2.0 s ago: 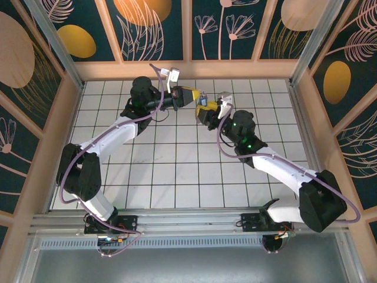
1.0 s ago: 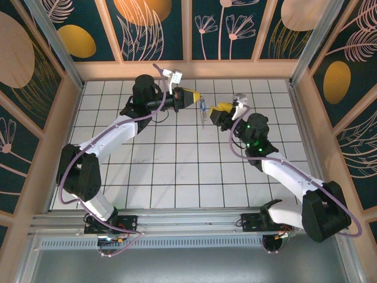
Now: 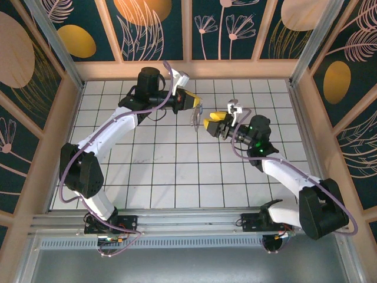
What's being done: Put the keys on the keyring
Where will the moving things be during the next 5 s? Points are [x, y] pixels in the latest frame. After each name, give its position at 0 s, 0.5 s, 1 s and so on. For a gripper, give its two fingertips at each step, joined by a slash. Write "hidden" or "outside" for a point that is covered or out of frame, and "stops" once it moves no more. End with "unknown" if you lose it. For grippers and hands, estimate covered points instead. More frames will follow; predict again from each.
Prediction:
metal keyring holder plate: [197, 116] [202, 120] [203, 120] [201, 119] [199, 119] [197, 121] [195, 123] [195, 125] [194, 125] [195, 123] [200, 119]
robot's right gripper: [205, 120]/[211, 115] [200, 118]/[205, 112] [214, 113]/[220, 106] [216, 114]/[222, 111] [206, 119]/[212, 115] [201, 116]/[206, 111] [200, 116]/[203, 113] [202, 117]/[205, 113] [202, 117]/[204, 115] stops

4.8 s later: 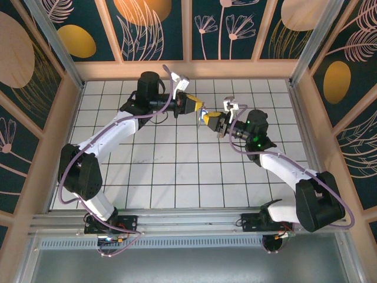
metal keyring holder plate: [200, 119] [200, 120] [200, 120] [200, 121] [199, 123] [198, 123] [199, 121] [198, 120] [200, 120] [205, 118] [208, 116]
key with blue tag: [204, 114] [204, 113] [204, 110] [204, 109] [203, 108] [202, 107] [204, 106] [203, 107] [203, 107] [206, 105] [208, 105]
robot's left gripper: [201, 104]/[201, 104] [200, 103]/[200, 103] [199, 104]/[199, 104] [198, 105]/[198, 106] [198, 105]/[198, 105] [198, 105]/[198, 105] [198, 104]/[198, 104] [198, 104]/[198, 104] [198, 104]/[198, 104] [198, 103]/[199, 104] [189, 98]/[195, 101]
robot's right gripper: [205, 116]/[205, 116] [206, 115]/[206, 115] [207, 114]/[207, 114] [206, 109]/[206, 109] [207, 109]/[207, 109] [203, 109]/[203, 109] [207, 108]/[207, 107] [203, 110]/[203, 110] [206, 108]/[206, 108] [208, 107]/[208, 107] [210, 105]/[210, 105]

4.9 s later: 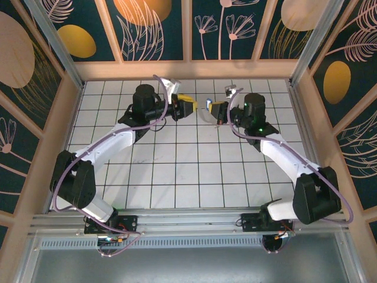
metal keyring holder plate: [209, 116] [207, 117] [205, 118] [208, 120] [212, 123] [209, 127] [207, 130] stops
key with blue tag: [209, 104] [208, 110] [207, 116] [207, 120] [205, 124] [200, 133] [192, 141] [187, 142] stops
robot's left gripper: [192, 99]/[197, 103] [179, 95]/[186, 97] [176, 93]/[184, 95] [176, 93]/[184, 95] [178, 95]/[186, 97] [179, 96]/[187, 99] [180, 96]/[187, 99] [179, 96]/[187, 99] [154, 96]/[172, 98] [98, 119]/[121, 112] [96, 133]/[118, 126]
robot's right gripper: [210, 105]/[210, 105] [206, 101]/[206, 101] [206, 105]/[206, 105] [208, 120]/[208, 120] [209, 123]/[209, 123] [201, 135]/[201, 135] [190, 141]/[194, 141] [183, 137]/[191, 137] [221, 109]/[235, 112] [257, 106]/[274, 115] [259, 117]/[278, 124]

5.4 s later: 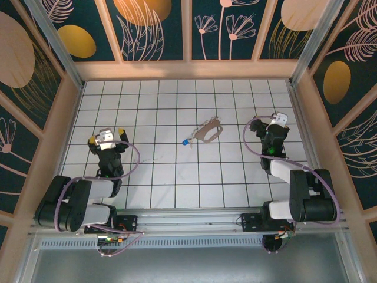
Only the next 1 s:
robot's left gripper: [96, 136]/[118, 129] [100, 133]/[122, 129] [99, 127]/[121, 124]
robot's right gripper: [260, 117]/[279, 124] [258, 132]/[279, 137] [259, 126]/[279, 130]

